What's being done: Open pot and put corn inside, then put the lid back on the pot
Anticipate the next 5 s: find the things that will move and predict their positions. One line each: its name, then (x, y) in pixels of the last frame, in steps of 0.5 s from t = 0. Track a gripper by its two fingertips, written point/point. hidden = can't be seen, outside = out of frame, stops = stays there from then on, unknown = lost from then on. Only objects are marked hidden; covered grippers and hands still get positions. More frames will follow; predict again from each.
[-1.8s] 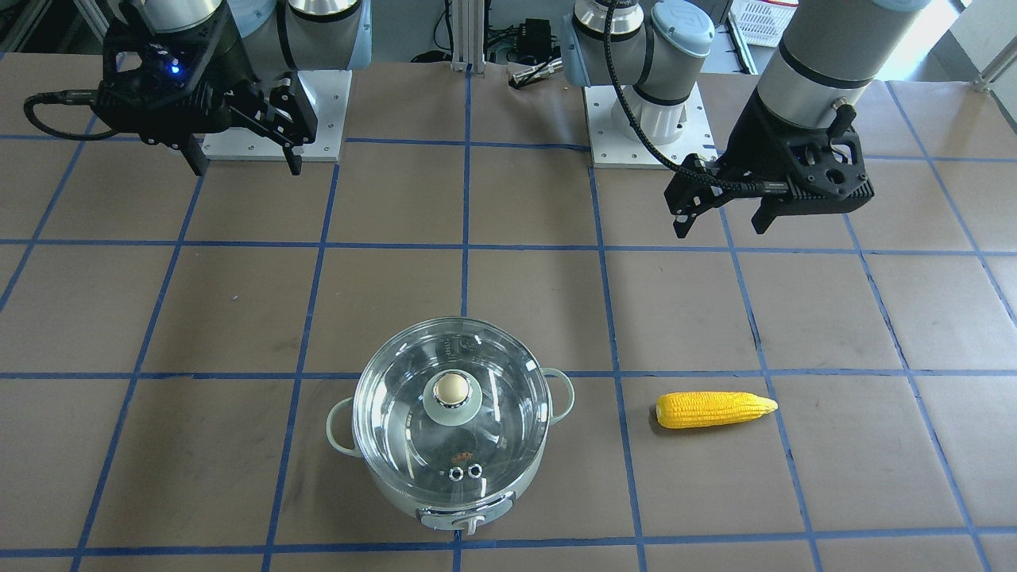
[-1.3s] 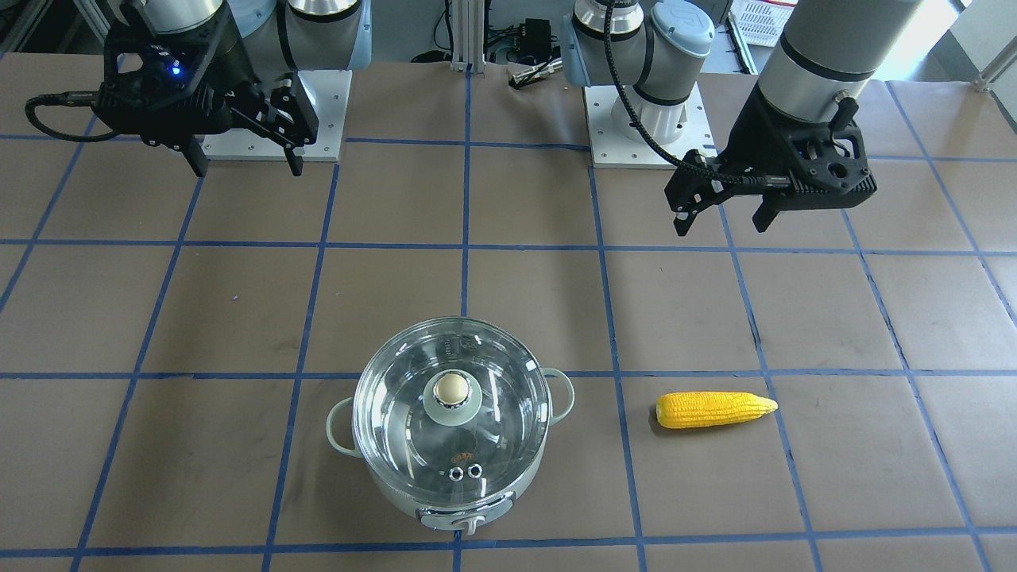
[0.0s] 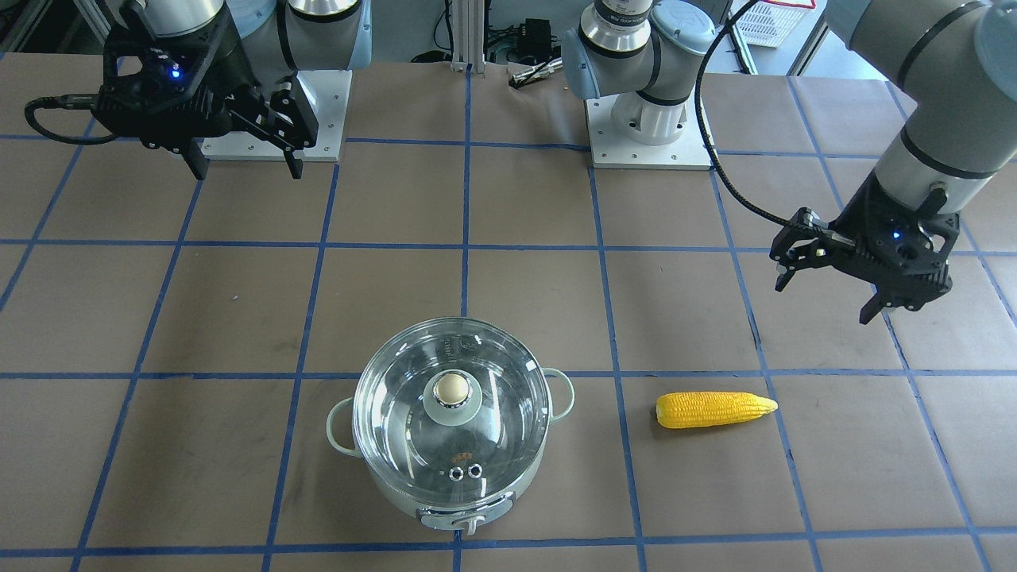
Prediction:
glass pot lid with knob: (451, 407) (451, 407) (451, 407) (451, 407) (451, 407) (451, 407) (451, 407) (451, 407) (448, 403) (438, 395) (368, 325)
yellow corn cob: (715, 410) (715, 410) (715, 410) (715, 410) (715, 410) (715, 410) (715, 410) (715, 410) (721, 405) (737, 393) (677, 384)
robot's left gripper: (857, 313)/(780, 286) (836, 364)/(772, 318) (791, 392)/(748, 338) (765, 404)/(734, 348) (762, 433)/(739, 375) (743, 439)/(725, 381) (732, 435)/(715, 378) (724, 432)/(710, 383) (726, 419)/(719, 393) (745, 404)/(737, 379) (707, 390)/(699, 370)
robot's right gripper: (297, 177)/(209, 176) (297, 178)/(210, 177) (298, 177)/(210, 176) (299, 216)/(208, 216) (398, 321)/(316, 316) (484, 376)/(409, 374) (487, 397)/(414, 396) (482, 402)/(416, 401) (469, 405)/(430, 404) (457, 382)/(414, 382) (342, 292)/(295, 290)

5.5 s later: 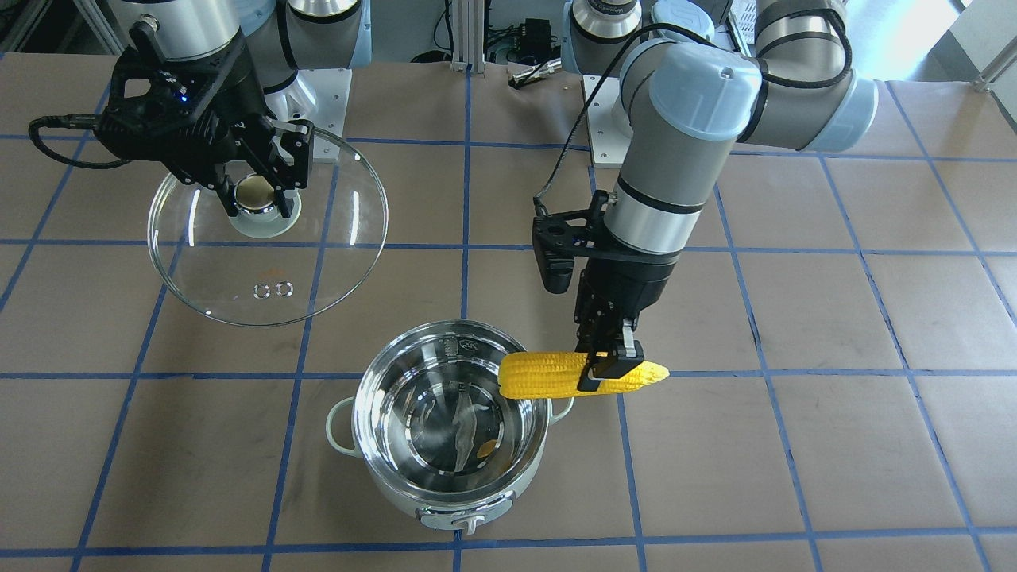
glass pot lid with knob: (267, 224) (270, 222) (269, 224) (268, 225) (267, 224) (269, 229) (283, 244) (380, 337) (442, 394) (450, 397) (453, 399)
yellow corn cob: (580, 375) (500, 382) (469, 393) (448, 405) (447, 419) stops
robot's left gripper: (586, 390)/(579, 370) (500, 397)/(495, 377) (454, 409)/(450, 389) (454, 422)/(446, 389) (469, 419)/(440, 363) (604, 413)/(546, 357) (734, 370)/(655, 334) (781, 279)/(698, 273) (784, 250)/(705, 255) (754, 257)/(680, 260) (740, 258)/(668, 259)
robot's right gripper: (288, 216)/(241, 213) (290, 212)/(242, 210) (290, 213)/(242, 211) (289, 213)/(242, 211) (288, 213)/(241, 211) (289, 214)/(242, 213) (302, 259)/(253, 258) (417, 350)/(372, 350) (469, 383)/(428, 383) (474, 387)/(434, 386) (473, 392)/(434, 389)

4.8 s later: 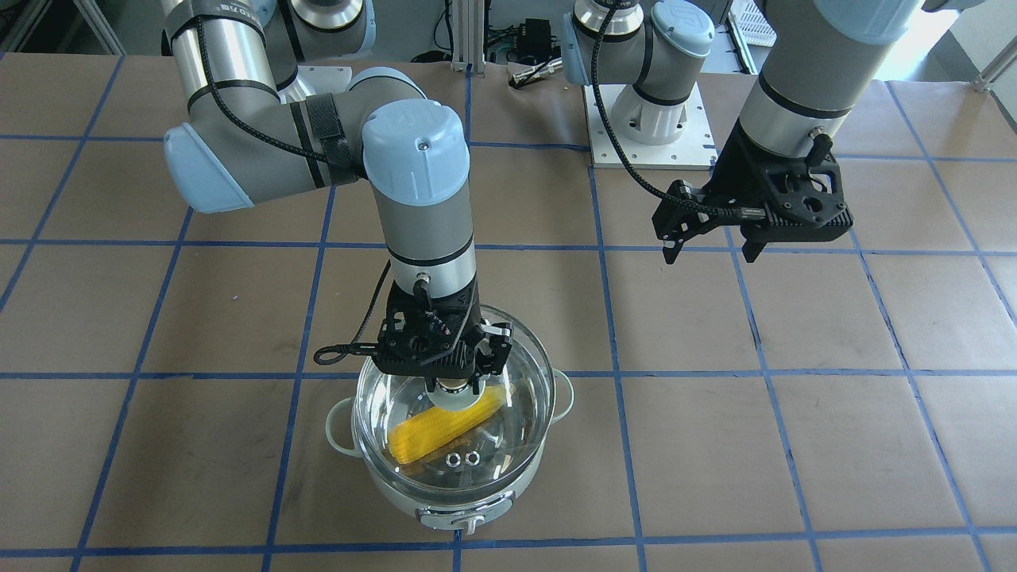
robot's left gripper: (742, 258)/(670, 260) (739, 258)/(667, 259) (734, 258)/(663, 259) (734, 257)/(663, 258) (735, 232)/(663, 233) (740, 222)/(668, 224) stops

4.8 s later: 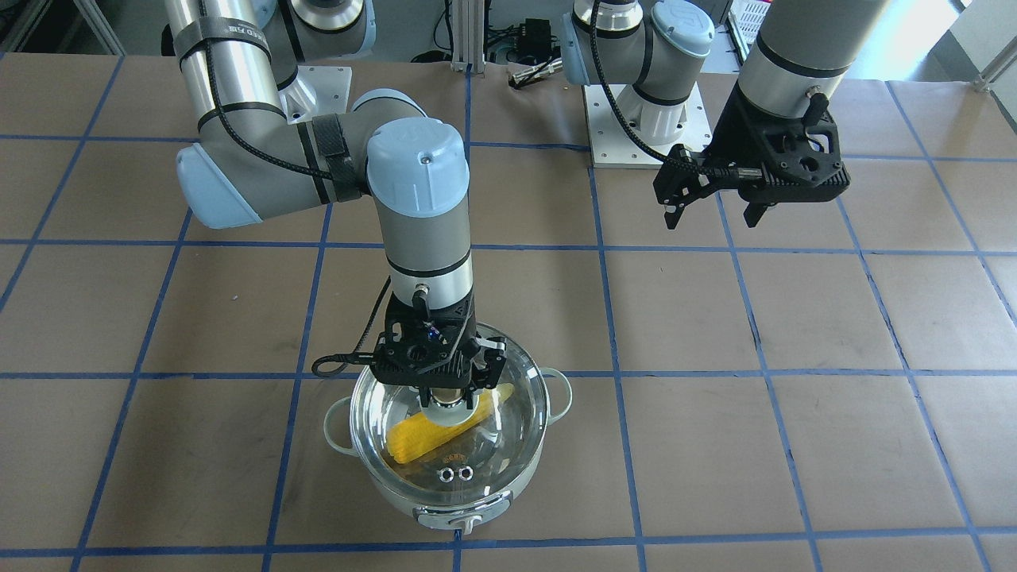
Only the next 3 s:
robot's right gripper: (466, 406)/(427, 403) (466, 404)/(427, 401) (467, 403)/(426, 401) (460, 373)/(382, 369) (327, 239)/(239, 234) (307, 190)/(218, 185) (304, 189)/(215, 183)

